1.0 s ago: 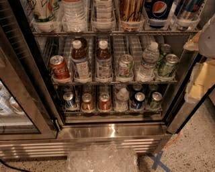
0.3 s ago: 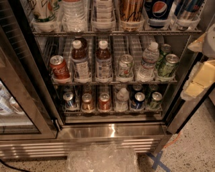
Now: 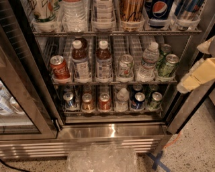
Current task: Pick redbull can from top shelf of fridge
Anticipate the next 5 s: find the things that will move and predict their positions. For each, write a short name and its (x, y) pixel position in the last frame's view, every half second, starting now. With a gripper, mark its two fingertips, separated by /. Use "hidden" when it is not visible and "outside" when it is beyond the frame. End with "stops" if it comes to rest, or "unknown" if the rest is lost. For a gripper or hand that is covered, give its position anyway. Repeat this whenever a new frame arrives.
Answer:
robot gripper with yellow fingers: (180, 89)/(198, 48) (179, 73)/(206, 42) (178, 57)/(210, 35) (176, 56)/(209, 33) (170, 51)/(206, 29) (165, 40)/(198, 23) (164, 35)/(194, 19) (164, 34)/(190, 19) (168, 30)/(189, 16) (173, 24)/(192, 11) (177, 17)/(195, 7)

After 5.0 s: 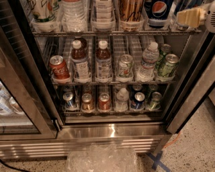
blue and silver Red Bull can: (189, 10) (189, 10) (189, 10) (189, 10) (189, 10) (188, 8) (185, 5) (183, 4) (182, 7) (183, 17) (182, 20)
blue and silver Red Bull can: (180, 5) (180, 5) (180, 5) (180, 5) (180, 5) (180, 5) hidden hidden hidden (192, 9) (192, 9)
robot gripper with yellow fingers: (177, 17)/(195, 7) (177, 14)/(194, 5) (177, 11)/(193, 4) (176, 11)/(191, 5) (176, 10)/(189, 5) (175, 8)/(187, 4) (175, 3)/(187, 2) (174, 1)/(185, 0) (170, 3)/(183, 0) (171, 18)/(184, 12) (170, 24)/(184, 16)

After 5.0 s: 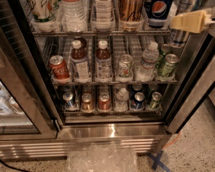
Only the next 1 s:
blue and silver Red Bull can: (182, 20) (176, 27) (161, 44)
robot gripper with yellow fingers: (170, 24)/(184, 16) (163, 30)/(177, 22) (147, 49)/(160, 39)

